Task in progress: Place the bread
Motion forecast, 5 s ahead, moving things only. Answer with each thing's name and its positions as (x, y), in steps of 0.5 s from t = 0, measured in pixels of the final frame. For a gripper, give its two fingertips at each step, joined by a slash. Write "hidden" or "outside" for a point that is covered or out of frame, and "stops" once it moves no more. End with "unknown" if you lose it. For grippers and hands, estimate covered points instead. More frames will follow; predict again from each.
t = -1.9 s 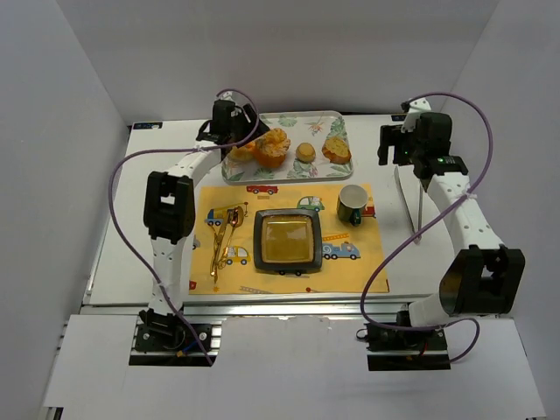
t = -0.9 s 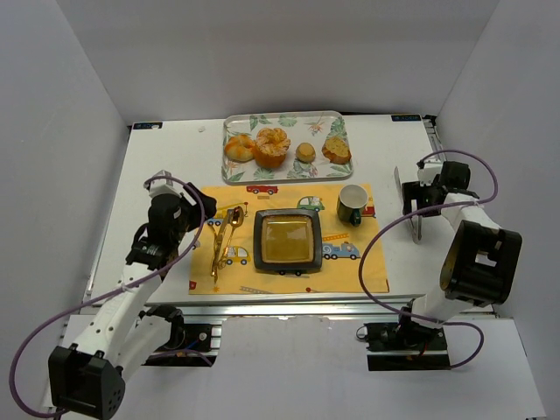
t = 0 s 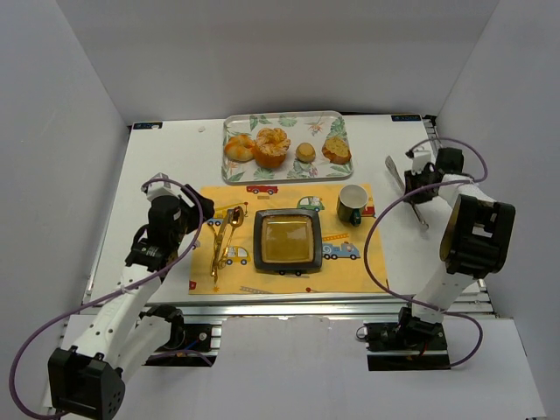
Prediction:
metal tongs: (407, 192) (361, 154) (341, 143) (334, 141) (332, 147) (331, 150) (330, 153) (328, 157) (327, 159) (332, 159) (328, 201)
small round bun: (305, 152) (305, 152) (305, 152) (305, 152) (305, 152) (305, 152) (305, 152) (305, 153) (305, 153) (305, 152) (294, 201)
robot's right gripper: (404, 199)/(407, 198) (357, 147)/(362, 142) (339, 151)/(344, 144) (334, 147)/(343, 140) (330, 153)/(340, 148) (330, 157)/(341, 152) (329, 159)/(341, 154) (327, 165)/(338, 160) (328, 165)/(335, 161) (331, 163)/(335, 161) (328, 222)/(330, 216)

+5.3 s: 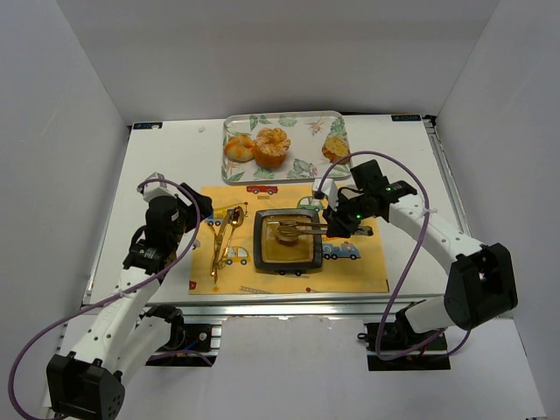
metal tongs: (324, 229) (321, 224) (319, 220) (317, 218) (292, 190) (266, 161) (265, 163) (265, 166) (267, 166) (267, 167) (271, 168)
small round bun: (287, 234) (284, 229) (280, 224) (277, 228) stops
orange-striped bread roll: (240, 149) (240, 149) (240, 149) (240, 149) (240, 149) (240, 149) (240, 149) (239, 148) (238, 149) (234, 155) (230, 161)
robot's right gripper: (326, 235)/(328, 227) (324, 233)/(327, 221) (322, 226)/(325, 213) (321, 229)/(324, 215) (285, 196)/(289, 186) (268, 171)/(274, 161) (269, 167)/(275, 156) (270, 175)/(275, 166) (269, 173)/(271, 169) (271, 166)/(273, 164) (267, 170)/(270, 168)

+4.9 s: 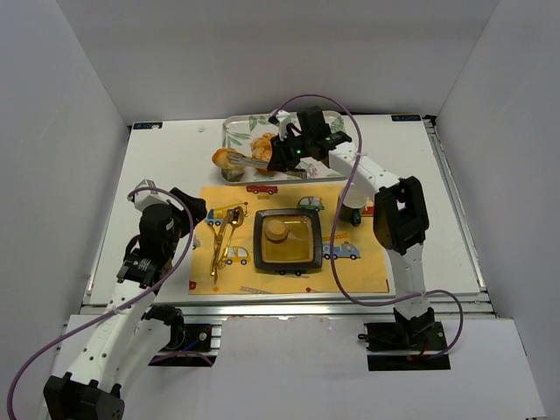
metal tongs: (266, 165) (286, 177) (321, 214) (335, 234) (336, 236) (338, 238) (339, 239) (338, 239) (352, 212) (388, 180) (393, 203)
orange-striped bread roll: (227, 158) (240, 171) (273, 204) (286, 223) (288, 225) (290, 227) (293, 230) (295, 235) stops
robot's left gripper: (184, 214)/(202, 200) (184, 213)/(202, 200) (186, 210)/(204, 197) (188, 210)/(205, 197) (187, 209)/(204, 196) (187, 210)/(205, 197) (187, 211)/(205, 197) (188, 211)/(206, 198) (217, 199)/(217, 199) (248, 222)/(260, 220) (239, 223)/(257, 219)
robot's right gripper: (268, 168)/(270, 166) (288, 180)/(290, 178) (327, 219)/(329, 215) (336, 239)/(338, 235) (337, 241)/(340, 232) (339, 243)/(342, 233) (340, 246)/(343, 235) (340, 248)/(343, 237) (339, 198)/(339, 198) (397, 194)/(398, 194) (390, 217)/(413, 217)

